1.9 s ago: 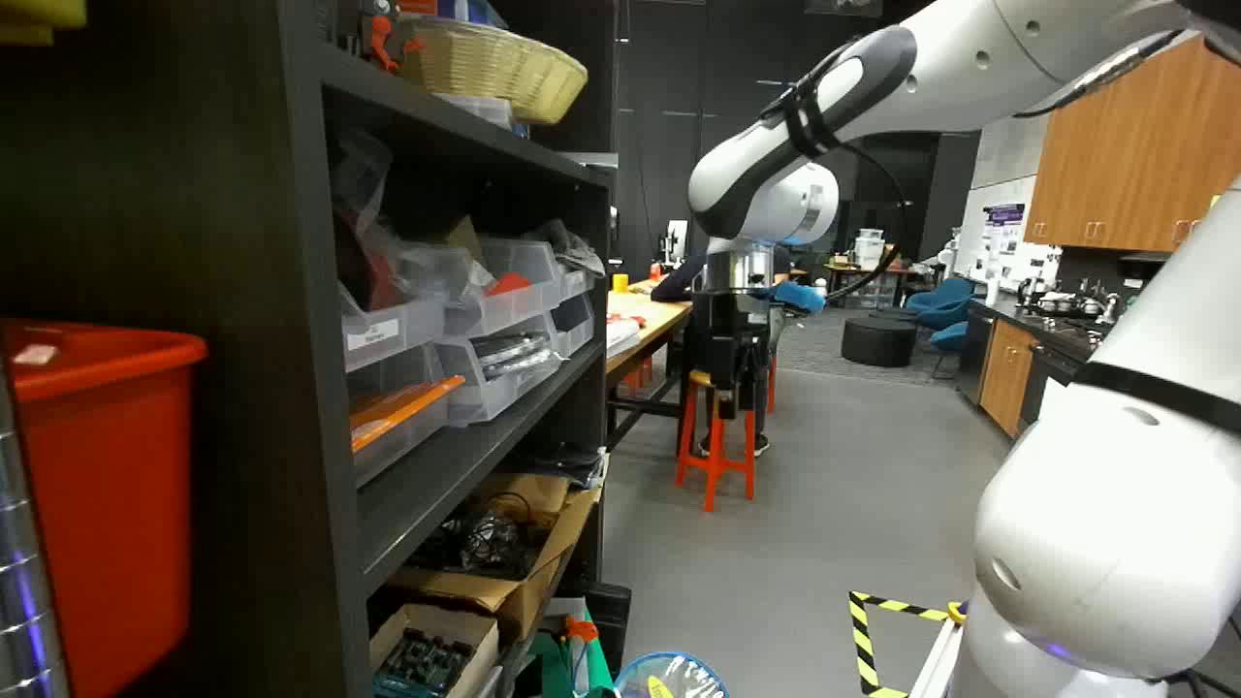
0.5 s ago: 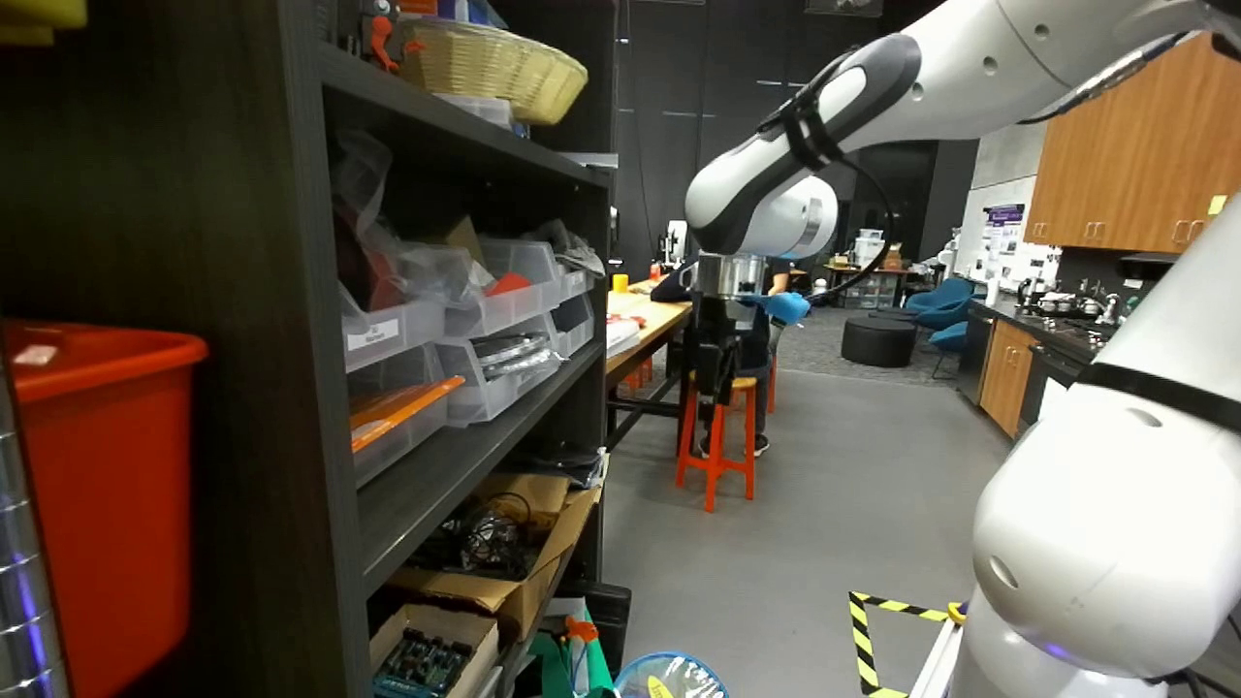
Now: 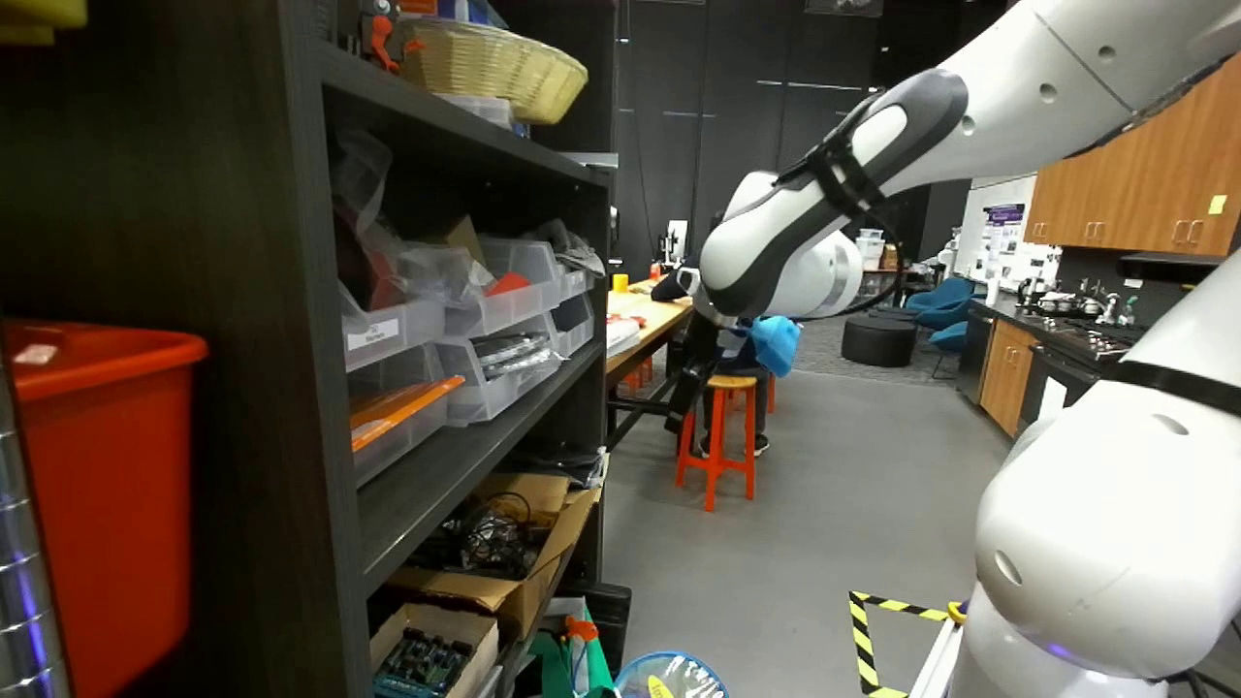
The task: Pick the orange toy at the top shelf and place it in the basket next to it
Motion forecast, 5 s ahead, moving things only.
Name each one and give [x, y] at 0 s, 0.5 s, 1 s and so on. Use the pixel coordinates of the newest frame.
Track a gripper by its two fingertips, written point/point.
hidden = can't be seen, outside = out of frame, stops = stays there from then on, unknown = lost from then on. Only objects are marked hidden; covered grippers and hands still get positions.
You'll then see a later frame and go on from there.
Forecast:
gripper: [688, 405]/[671, 432] [629, 341]/[605, 371] [579, 265]/[546, 296] [575, 266]/[544, 298] [564, 319]/[541, 356] [517, 297]/[504, 346] [493, 225]/[484, 286] [529, 116]/[511, 181] [567, 106]/[546, 162] [525, 128]/[504, 170] [465, 69]/[450, 67]

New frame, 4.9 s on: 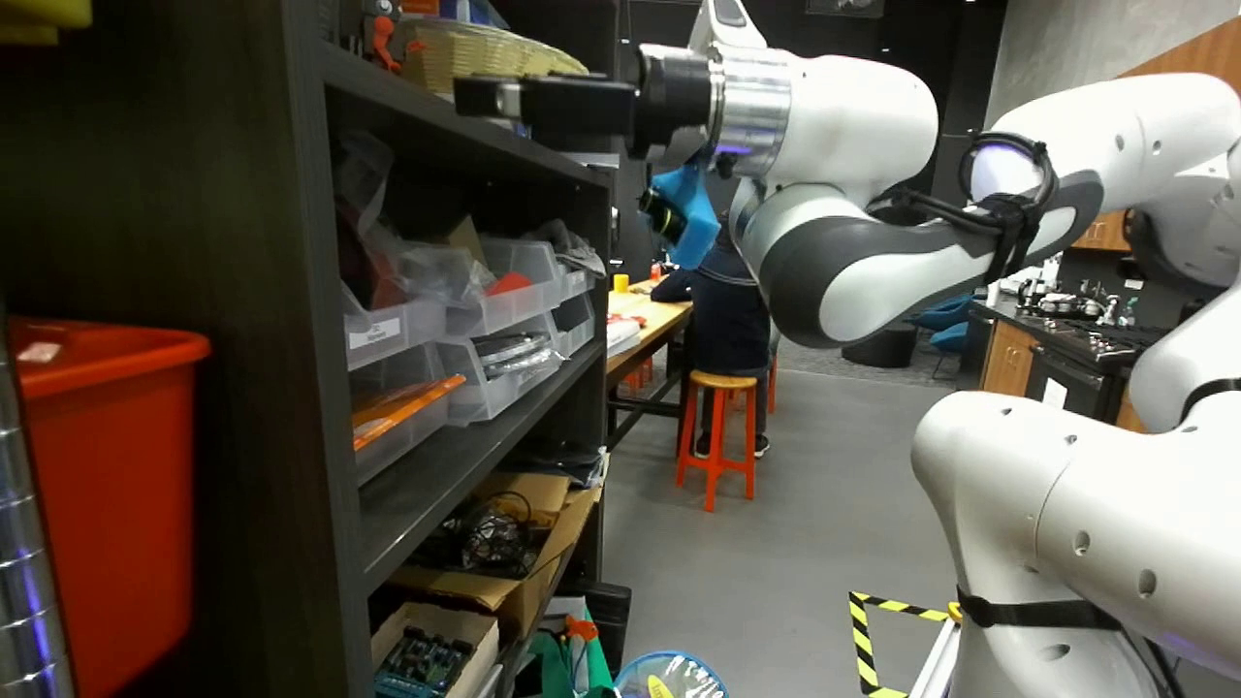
gripper: [466, 86]/[450, 93] outside outside outside outside outside outside outside outside outside outside

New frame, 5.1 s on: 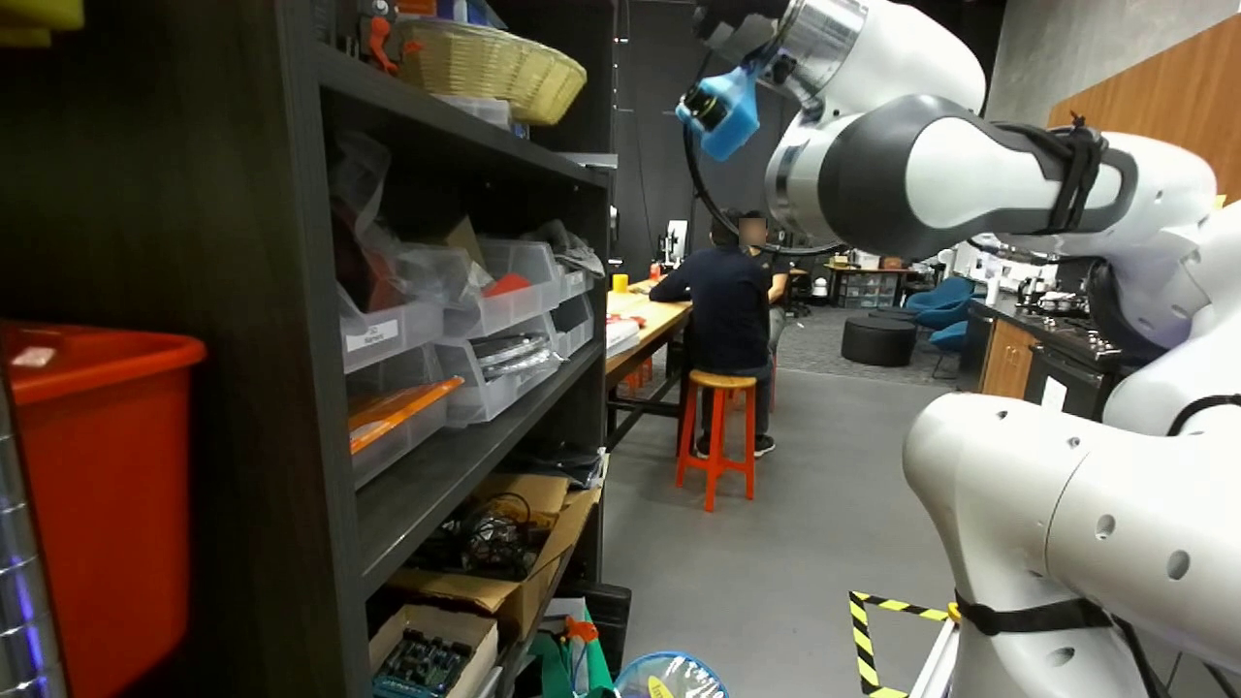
gripper: outside outside outside outside outside outside outside outside outside outside/[426, 16] outside/[448, 13]

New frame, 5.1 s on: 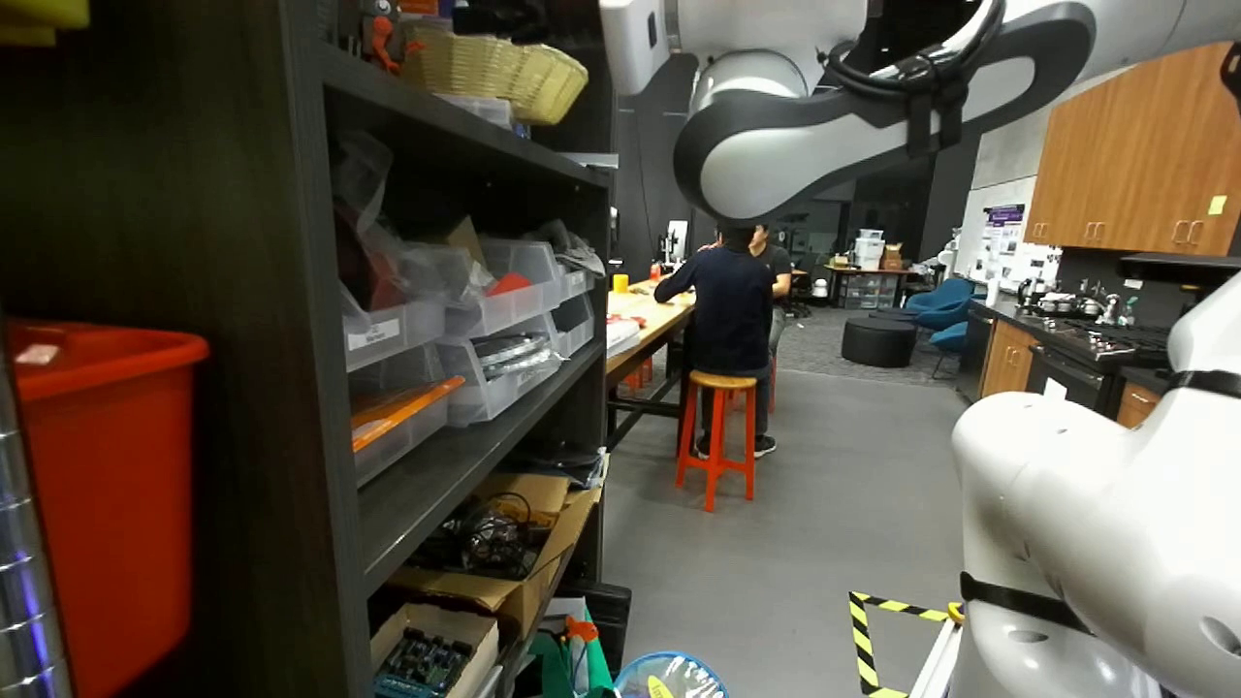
gripper: outside/[448, 16] outside/[448, 16] outside [361, 54]/[426, 62] [342, 52]/[409, 58] [337, 40]/[405, 51] [332, 28]/[402, 44] [348, 4]/[416, 24] [350, 21]/[417, 38] [338, 35]/[392, 46] [332, 27]/[386, 39]

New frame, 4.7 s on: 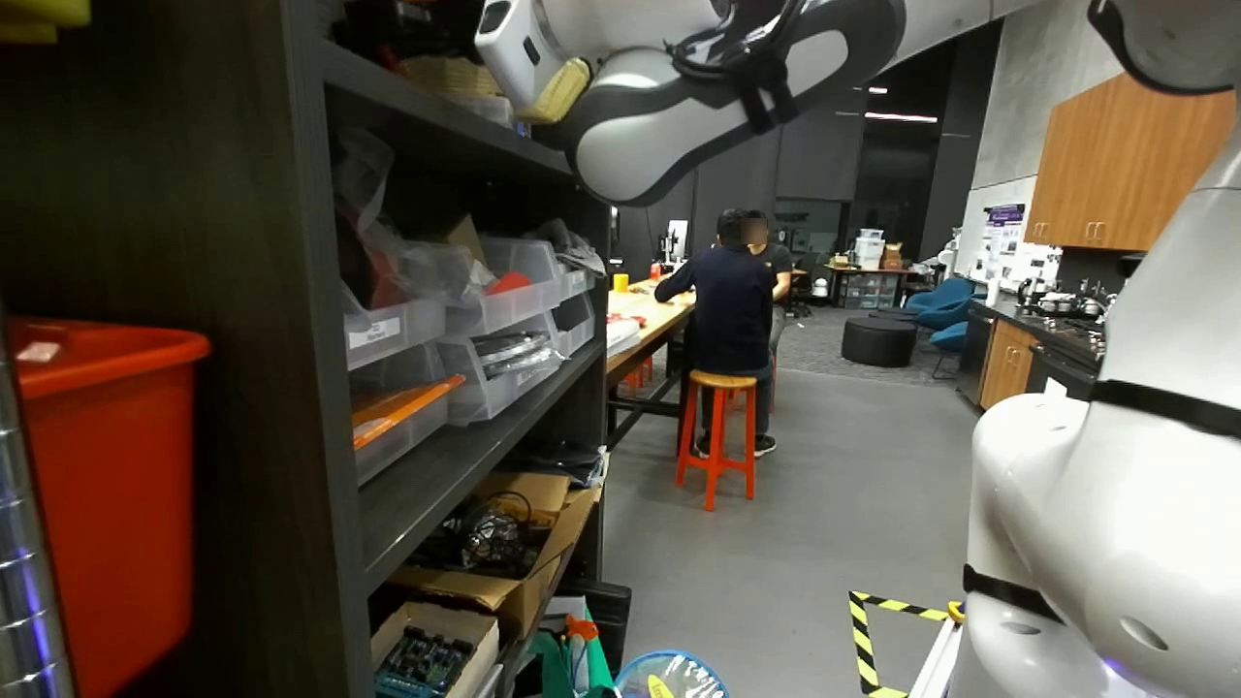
orange toy: [380, 33] [369, 20] hidden hidden hidden hidden hidden hidden [473, 14] [449, 8] hidden
gripper: [337, 35]/[391, 46] [314, 7]/[371, 21] outside outside outside outside outside outside outside outside outside

